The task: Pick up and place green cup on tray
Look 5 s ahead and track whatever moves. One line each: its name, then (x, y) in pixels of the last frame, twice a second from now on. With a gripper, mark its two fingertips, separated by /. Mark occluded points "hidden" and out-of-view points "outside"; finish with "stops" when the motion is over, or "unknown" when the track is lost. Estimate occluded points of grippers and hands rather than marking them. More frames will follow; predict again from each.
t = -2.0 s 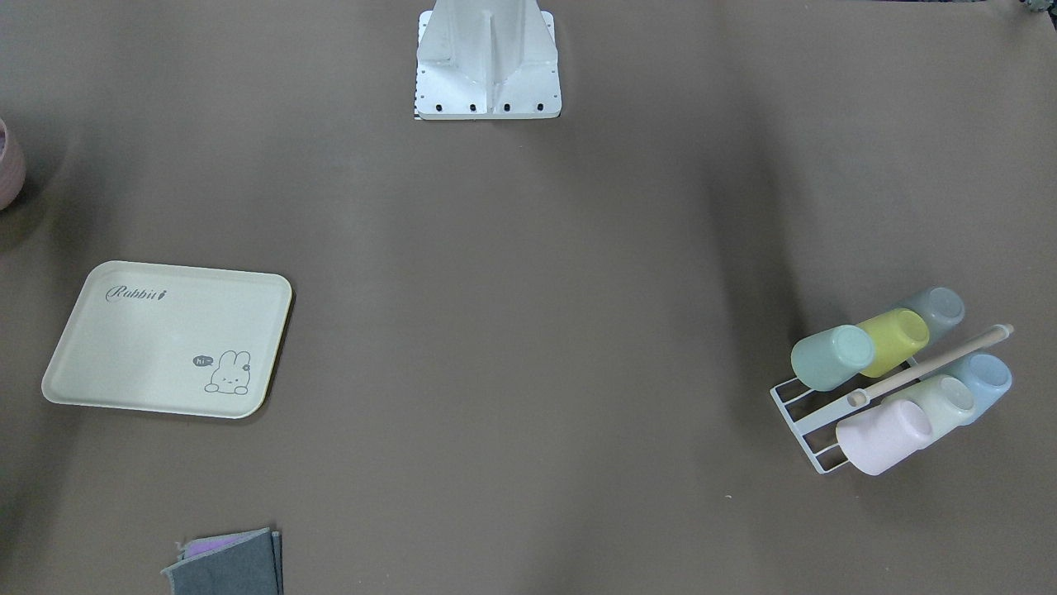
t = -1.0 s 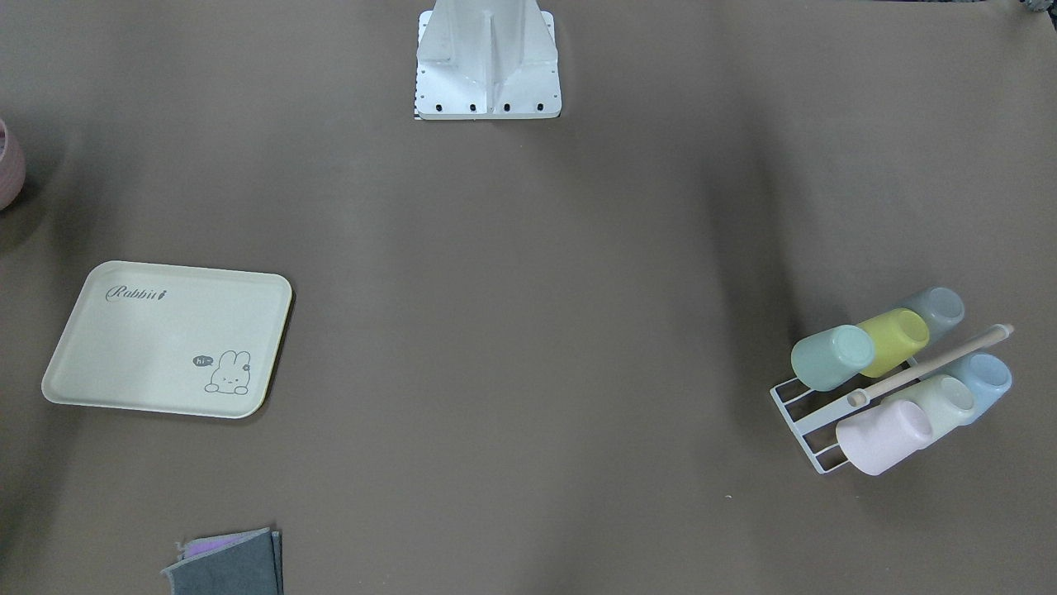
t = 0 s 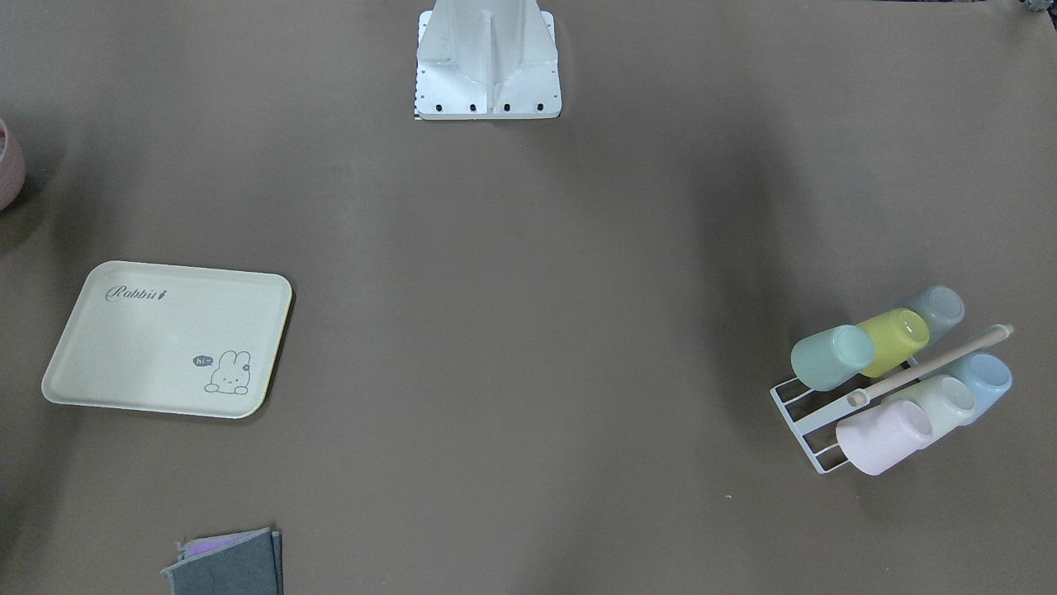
robot's left gripper: outside outside outside outside outside outside/(1050, 212) outside/(1037, 212) outside/(991, 230) (1016, 287)/(929, 256) (972, 314)/(909, 286) (956, 334)/(929, 297)
robot's right gripper: outside outside outside (9, 267)/outside (27, 265)/outside (56, 272)/outside (58, 287)/outside (67, 310)/(7, 307) (71, 312)/(11, 308) (75, 316)/(21, 314) (83, 321)/(36, 320)

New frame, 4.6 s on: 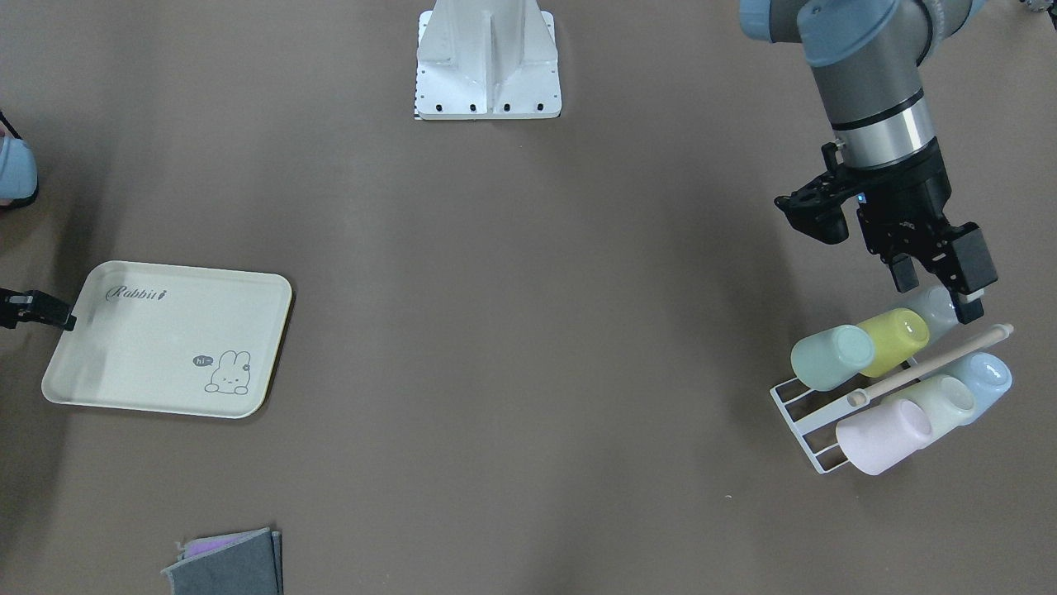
cream tray with rabbit print: (168, 339) (169, 336) (170, 333) (180, 328) (260, 308) (340, 288) (419, 279) (490, 272) (504, 263) (515, 255) (500, 258)
robot's left gripper: (968, 318)/(912, 290) (945, 336)/(930, 297) (846, 341)/(877, 301) (813, 346)/(862, 306) (816, 359)/(865, 321) (819, 370)/(868, 334) (820, 382)/(867, 346) (820, 387)/(867, 352) (815, 393)/(863, 358) (821, 394)/(861, 365) (825, 394)/(859, 368)
robot's right gripper: (76, 318)/(24, 316) (84, 322)/(40, 321) (83, 322)/(61, 321) (81, 319)/(78, 319) (119, 307)/(116, 307) (227, 290)/(224, 290) (338, 275)/(335, 276) (399, 268)/(396, 268) (429, 256)/(426, 257) (421, 257)/(419, 257) (406, 259)/(403, 260)

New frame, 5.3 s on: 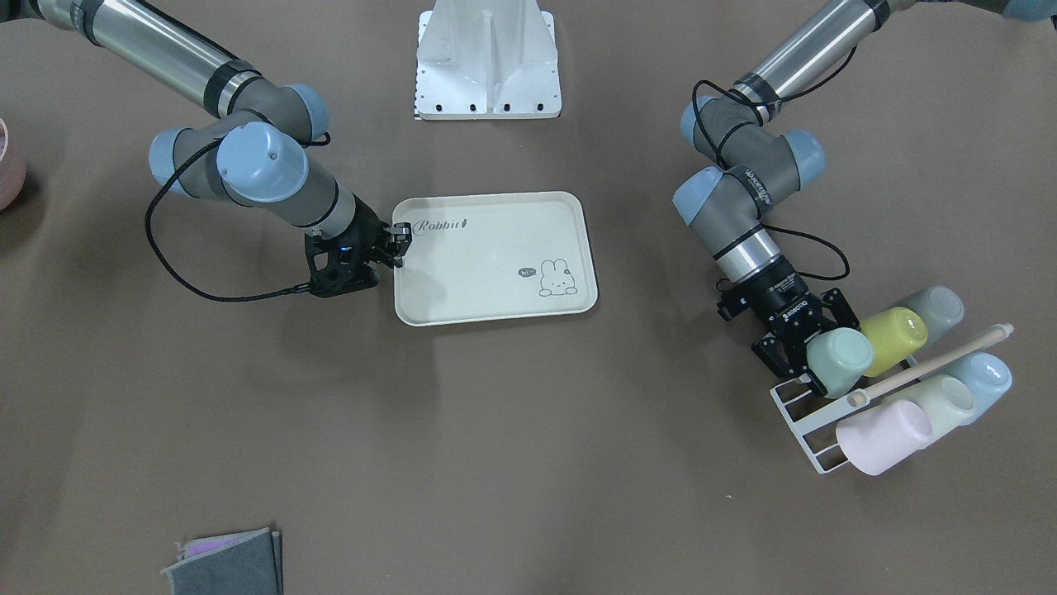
mint green cup: (837, 362) (840, 356) (843, 350) (844, 343) (835, 328) (826, 313) (788, 307) (746, 303) (697, 292) (630, 265) (575, 241)
robot's left gripper: (825, 394)/(859, 368) (813, 396)/(852, 373) (817, 391)/(857, 369) (827, 377)/(869, 355) (830, 357)/(877, 336) (804, 347)/(852, 329) (747, 331)/(790, 329) (717, 328)/(754, 332) (668, 313)/(684, 318) (610, 287)/(603, 276) (568, 262)/(546, 232)
robot's right gripper: (400, 260)/(397, 261) (402, 260)/(389, 263) (361, 283)/(320, 289) (190, 324)/(138, 332) outside outside outside outside outside stops

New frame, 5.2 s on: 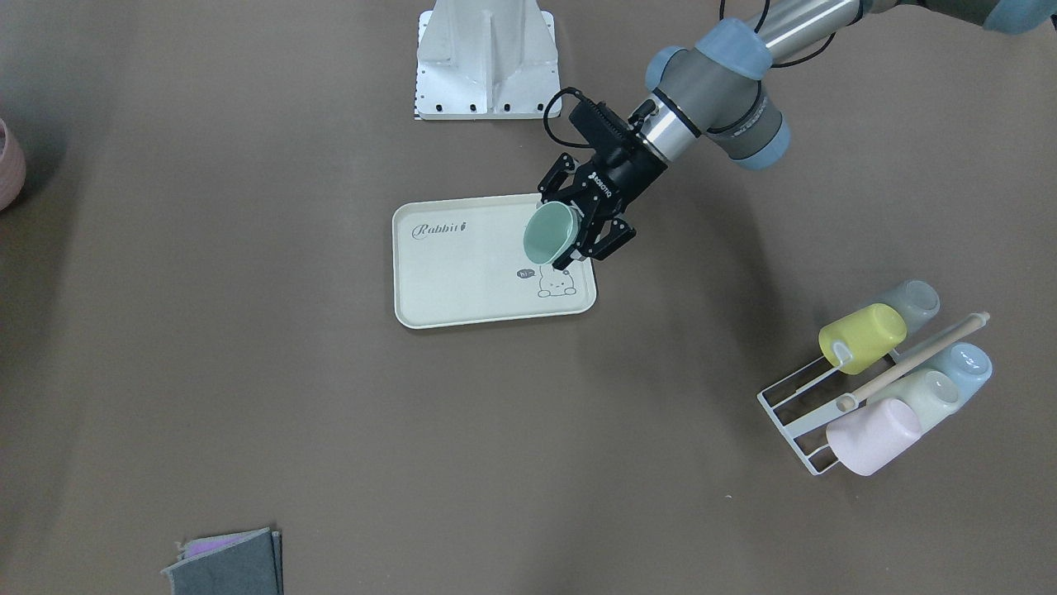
mint green cup: (557, 233) (523, 236) (490, 238) (473, 238) (479, 235) (485, 232) (495, 230) (505, 229) stops
robot's left gripper: (553, 265)/(530, 232) (505, 279)/(484, 246) (472, 275)/(456, 241) (470, 262)/(457, 228) (482, 264)/(469, 229) (478, 254)/(466, 219) (490, 261)/(473, 213) (520, 262)/(502, 216) (511, 248)/(494, 201) (495, 232)/(477, 183) (530, 281)/(499, 233)

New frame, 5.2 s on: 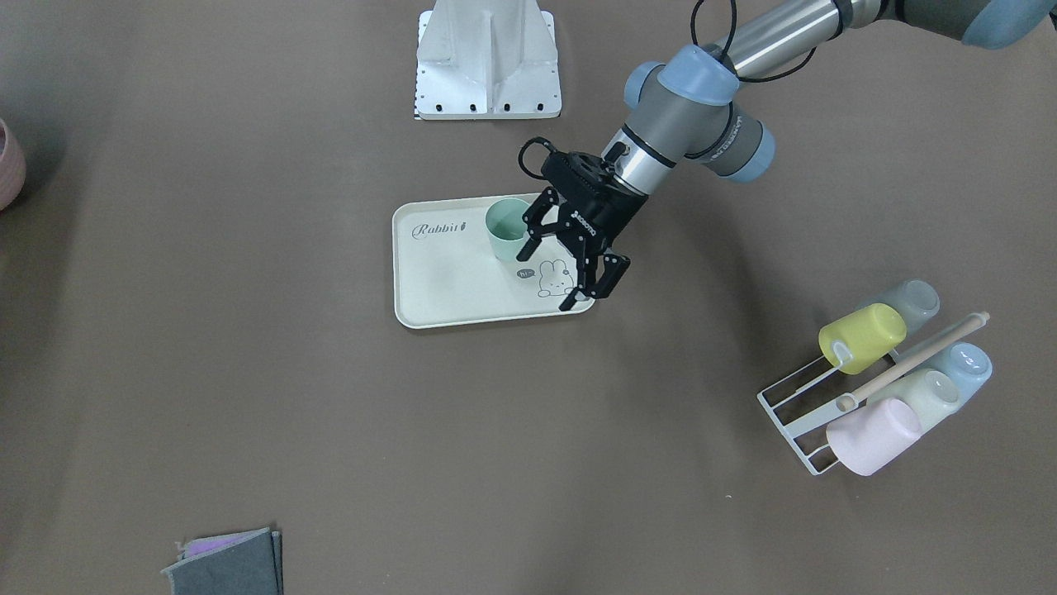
robot's left gripper: (562, 306)/(524, 261) (685, 343)/(628, 309) (857, 368)/(773, 342) (1034, 331)/(947, 316) outside/(1013, 249) outside/(1044, 200) outside outside outside stops

